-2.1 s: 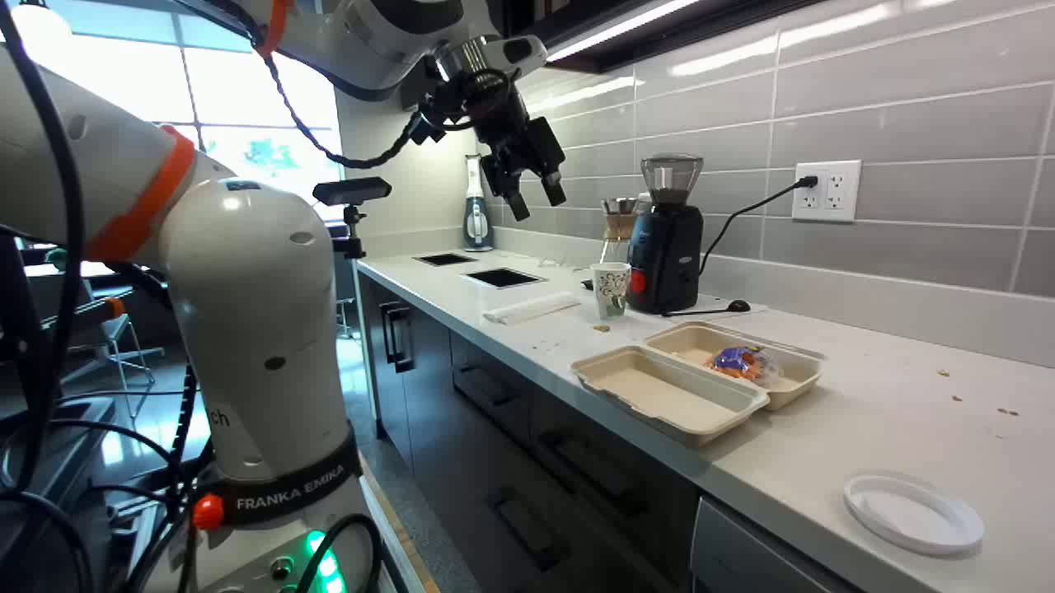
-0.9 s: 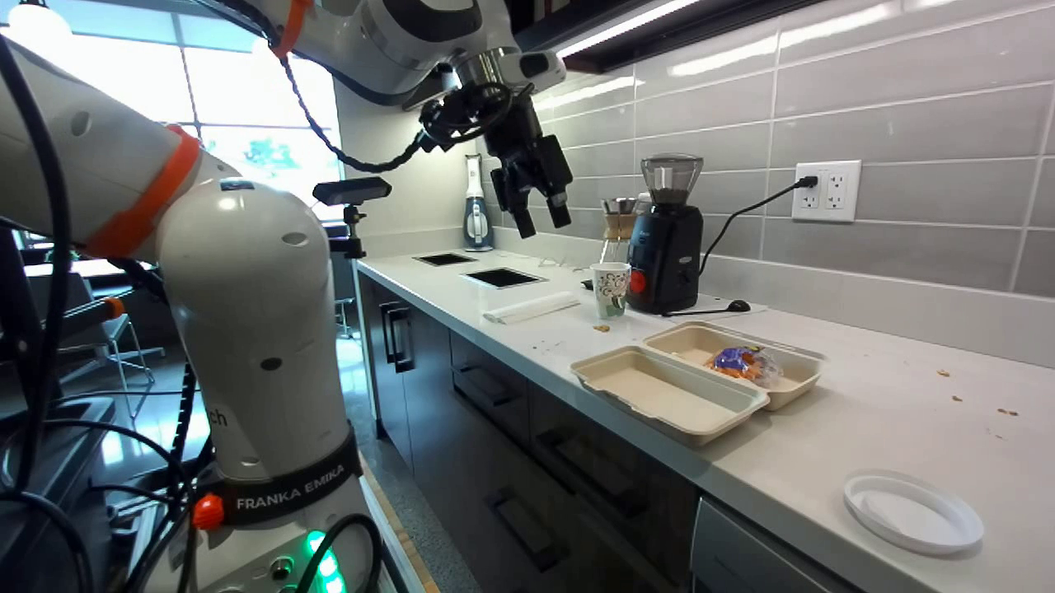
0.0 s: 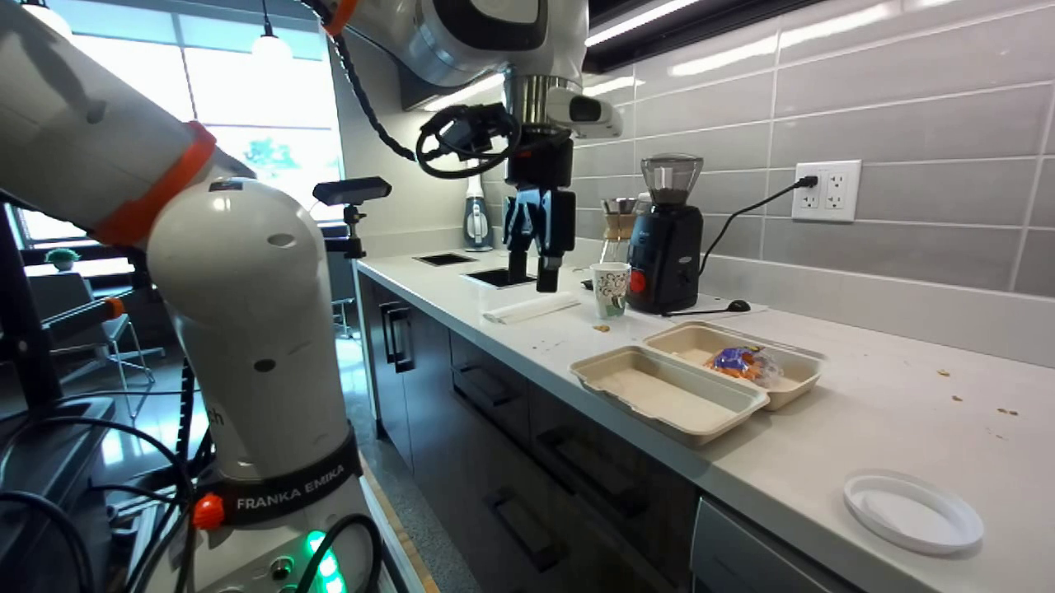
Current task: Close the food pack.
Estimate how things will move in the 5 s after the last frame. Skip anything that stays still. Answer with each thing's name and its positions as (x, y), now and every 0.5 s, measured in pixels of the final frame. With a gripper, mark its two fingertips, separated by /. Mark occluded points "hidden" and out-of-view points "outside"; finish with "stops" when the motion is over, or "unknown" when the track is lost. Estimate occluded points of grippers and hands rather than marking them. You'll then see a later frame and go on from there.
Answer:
gripper: (549, 293)/(520, 284) (580, 299)/(547, 285) (592, 305)/(558, 288) (596, 317)/(563, 301) (591, 349)/(557, 330) (587, 368)/(552, 346) (605, 421)/(566, 387) (611, 458)/(574, 407) (606, 464)/(569, 412) (582, 469)/(552, 417) (600, 457)/(587, 435)

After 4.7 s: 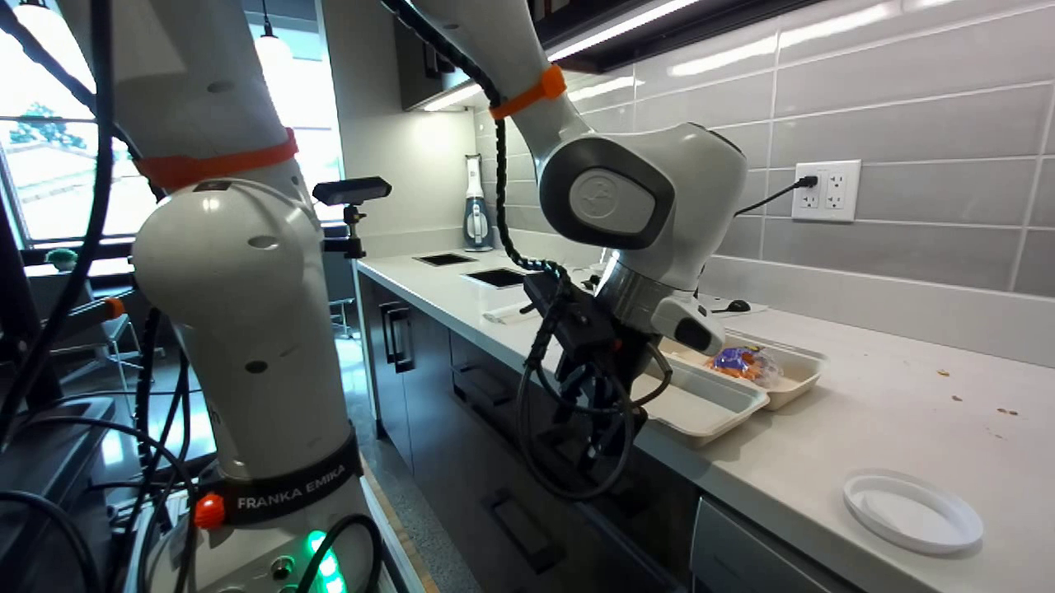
beige clamshell food container: (699, 379) (699, 380) (705, 379) (712, 372) (719, 363) (724, 354) (730, 348) (737, 343) (746, 339) (756, 335) (765, 331)
gripper: (583, 467)/(559, 425) (608, 450)/(601, 439) (622, 437)/(622, 437) (636, 422)/(635, 421) (653, 401)/(653, 400) (660, 377)/(659, 376) (668, 354)/(668, 354) (670, 332)/(670, 332) (673, 319)/(673, 318) (680, 299)/(680, 299) (686, 282)/(686, 281)

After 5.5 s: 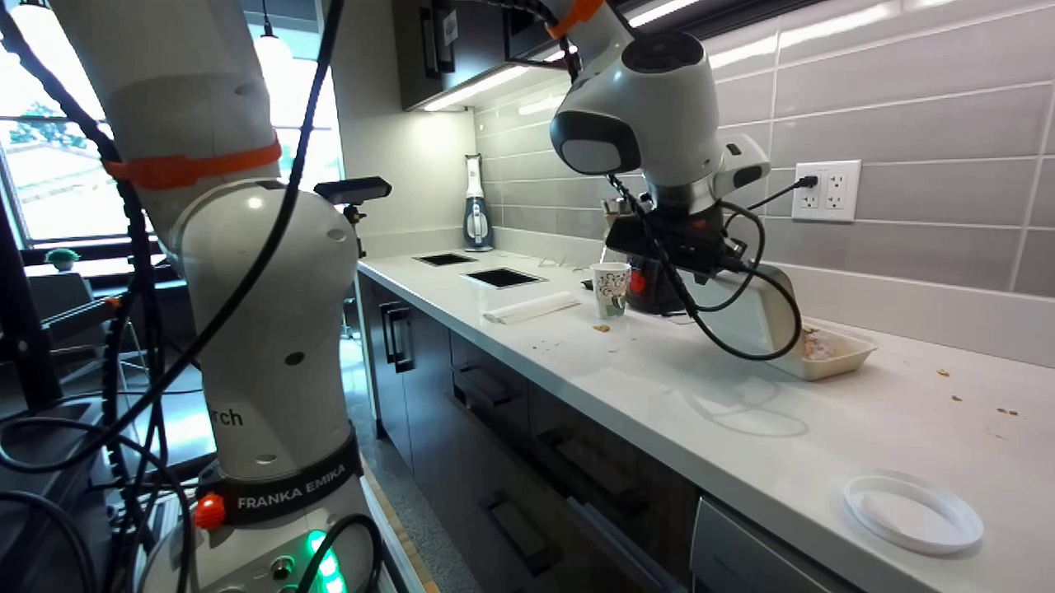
beige clamshell food container: (775, 326) (782, 321) (786, 320) (792, 320) (797, 327) (799, 333) (801, 335) (803, 337) (803, 337) (795, 332) (791, 327)
gripper: (702, 280)/(701, 280) (719, 266)/(719, 265) (741, 260)/(740, 260) (752, 284)/(751, 284) (759, 287)/(758, 287) (766, 304)/(766, 304) (767, 305)/(766, 305) (771, 306)/(771, 306) (782, 303)/(766, 307) (807, 288)/(759, 298) (804, 268)/(749, 274)

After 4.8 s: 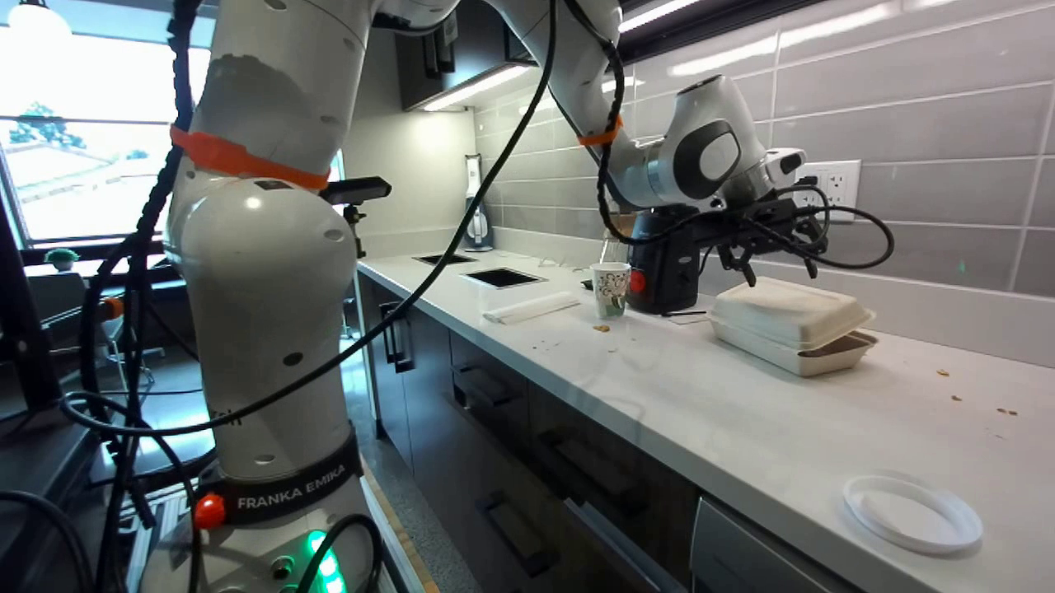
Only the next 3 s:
gripper: (811, 274)/(755, 283) (799, 266)/(744, 269) (799, 261)/(747, 260) (772, 253)/(723, 249) (732, 233)/(685, 229) (695, 208)/(648, 206) (668, 197)/(623, 196)

